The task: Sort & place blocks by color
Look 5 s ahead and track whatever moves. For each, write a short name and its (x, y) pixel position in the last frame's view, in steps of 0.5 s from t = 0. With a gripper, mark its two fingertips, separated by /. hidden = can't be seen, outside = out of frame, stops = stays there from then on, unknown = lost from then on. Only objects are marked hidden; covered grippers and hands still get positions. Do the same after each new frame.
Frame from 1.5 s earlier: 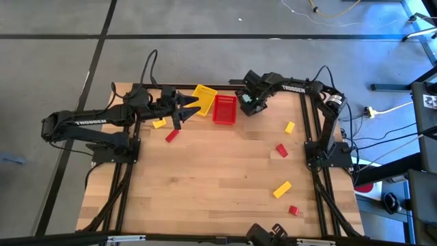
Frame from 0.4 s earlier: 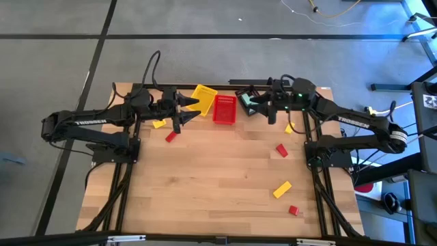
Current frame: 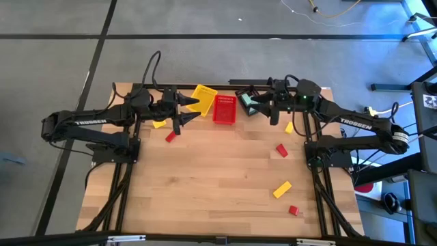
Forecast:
yellow arch block: (159, 123) (159, 123) (159, 123) (159, 123) (159, 123) (159, 123) (160, 122) (171, 109) (194, 95) (200, 96) (202, 90)
robot's left gripper: (199, 101)/(201, 112) (198, 103)/(201, 113) (168, 107)/(176, 111) (158, 116)/(165, 122) (161, 115)/(167, 122) (160, 121)/(165, 128) (161, 122)/(165, 128) (170, 109)/(172, 112) (197, 91)/(199, 94) (203, 94)/(204, 97) (201, 84)/(203, 87)

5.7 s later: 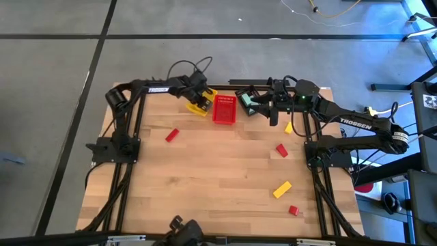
robot's left gripper: (203, 103)/(205, 105) (201, 102)/(207, 107) (206, 89)/(212, 94) (201, 104)/(203, 114) (198, 104)/(199, 115) (198, 104)/(199, 115) (198, 104)/(199, 115) (197, 102)/(199, 113) stops
robot's right gripper: (250, 107)/(251, 100) (250, 107)/(251, 100) (250, 107)/(251, 100) (250, 107)/(251, 100) (250, 107)/(251, 100) (250, 106)/(251, 101) (250, 106)/(251, 101) (250, 105)/(251, 101) (278, 121)/(286, 121) (284, 127)/(293, 128) (286, 125)/(296, 128)

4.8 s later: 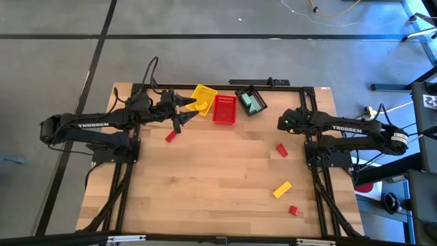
short yellow block: (290, 127) (290, 128) (285, 126) (252, 105) (223, 110) (217, 115) (217, 116) (217, 117) (218, 116) (211, 109) (196, 104)
robot's left gripper: (196, 101)/(199, 111) (196, 99)/(199, 110) (195, 98)/(199, 108) (197, 101)/(200, 110) (215, 113)/(215, 120) (223, 113)/(223, 122) (229, 117)/(227, 127) (224, 116)/(222, 124) (223, 116)/(222, 121) (220, 114)/(219, 118) (197, 103)/(198, 107)
robot's right gripper: (288, 126)/(297, 128) (285, 125)/(295, 129) (285, 128)/(290, 129) (249, 98)/(251, 97) (219, 111)/(220, 108) (216, 116)/(216, 113) (216, 120)/(216, 116) (217, 118)/(216, 114) (217, 118)/(217, 114) (219, 119)/(219, 111) (247, 116)/(251, 104)

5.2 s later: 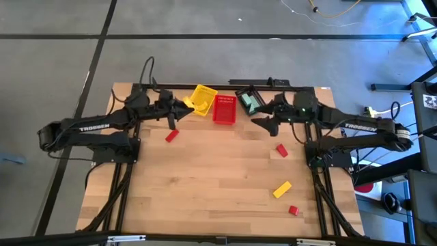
short yellow block: (189, 103) (188, 103) (195, 101) (201, 100) stops
robot's left gripper: (194, 105)/(194, 108) (193, 103)/(194, 106) (199, 97)/(203, 99) (202, 100)/(205, 102) (198, 94)/(206, 99) (202, 88)/(207, 95) (189, 109)/(190, 119) (189, 108)/(190, 119) (189, 107)/(190, 118) stops
robot's right gripper: (251, 120)/(255, 110) (255, 118)/(253, 108) (253, 115)/(253, 107) (253, 116)/(253, 108) (253, 116)/(253, 108) (253, 116)/(253, 108) (253, 120)/(252, 111) (254, 122)/(252, 115) (283, 173)/(277, 159) (293, 192)/(282, 178) (288, 195)/(279, 182)

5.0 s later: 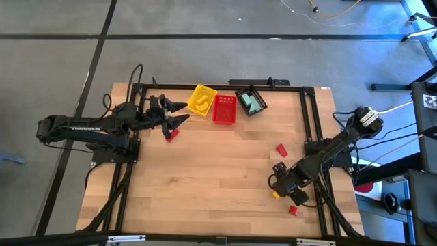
long yellow block: (282, 189) (281, 184) (279, 176) (250, 148) (241, 134) (230, 128) (227, 127) (223, 121) (218, 115) (208, 108) (199, 97)
robot's left gripper: (188, 105)/(190, 115) (187, 104)/(190, 114) (187, 104)/(190, 114) (187, 104)/(190, 114) (188, 106)/(190, 115) (212, 115)/(213, 126) (229, 120)/(229, 131) (230, 117)/(230, 127) (227, 116)/(228, 120) (206, 100)/(207, 104) (201, 92)/(203, 95)
robot's right gripper: (288, 195)/(279, 182) (284, 190)/(280, 183) (283, 180)/(281, 174) (247, 147)/(247, 143) (238, 138)/(239, 133) (231, 131)/(231, 127) (226, 132)/(226, 126) (226, 130)/(226, 125) (227, 130)/(227, 125) (241, 127)/(242, 116) (259, 120)/(263, 110)

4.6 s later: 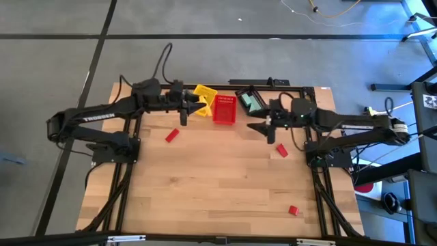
long yellow block: (206, 106) (198, 95) (198, 94) (201, 94) (203, 98) stops
robot's left gripper: (205, 99)/(206, 104) (198, 89)/(201, 91) (188, 87)/(191, 88) (200, 84)/(204, 86) (202, 91)/(205, 93) (201, 89)/(207, 95) (206, 87)/(211, 92) (193, 106)/(194, 116) (191, 107)/(191, 119) (191, 107)/(191, 119) (190, 104)/(191, 115)
robot's right gripper: (246, 126)/(248, 116) (260, 111)/(265, 103) (268, 99)/(277, 92) (267, 100)/(277, 95) (265, 100)/(275, 97) (262, 103)/(271, 101) (254, 120)/(260, 112) (252, 122)/(251, 112) (251, 119)/(252, 110) (267, 136)/(275, 130) (277, 151)/(285, 145)

